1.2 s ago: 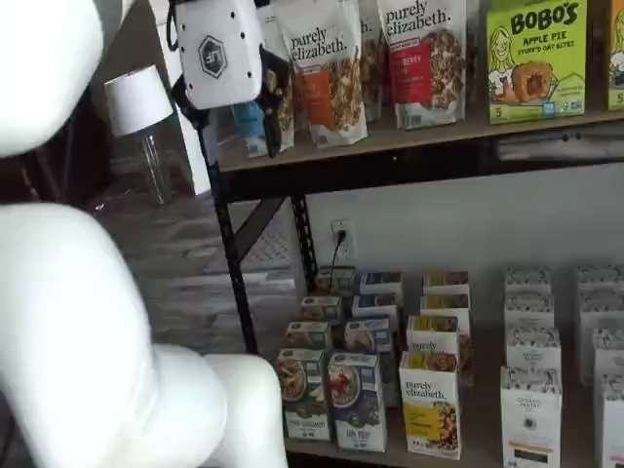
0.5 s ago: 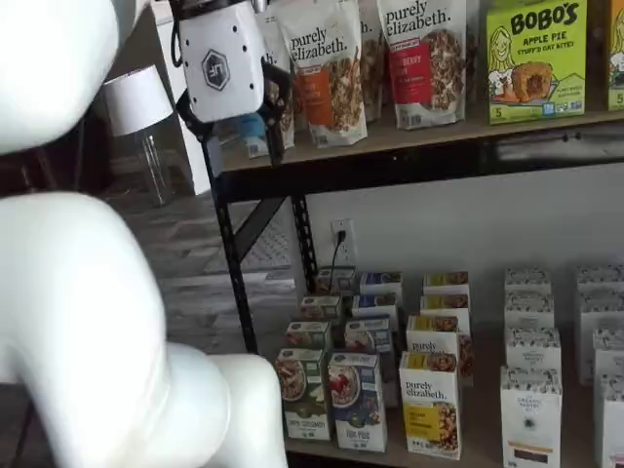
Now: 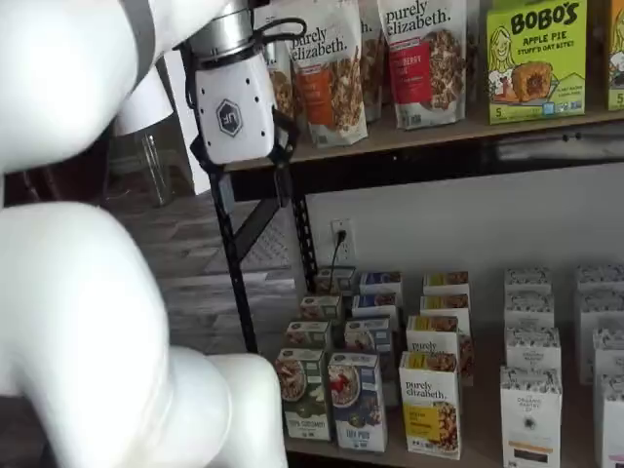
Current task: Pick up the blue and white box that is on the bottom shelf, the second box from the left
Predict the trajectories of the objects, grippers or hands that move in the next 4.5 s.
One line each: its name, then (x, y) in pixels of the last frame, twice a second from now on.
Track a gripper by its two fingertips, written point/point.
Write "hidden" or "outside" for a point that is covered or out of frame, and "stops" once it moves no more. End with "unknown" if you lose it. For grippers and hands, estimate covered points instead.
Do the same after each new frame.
gripper: (230, 204)/(283, 198) (241, 245)/(291, 241) (250, 285)/(298, 283) (260, 326)/(306, 328) (262, 355)/(306, 358) (263, 374)/(304, 378) (283, 385)/(323, 388) (295, 387)/(334, 390) (305, 382)/(342, 383) (314, 375)/(350, 376)

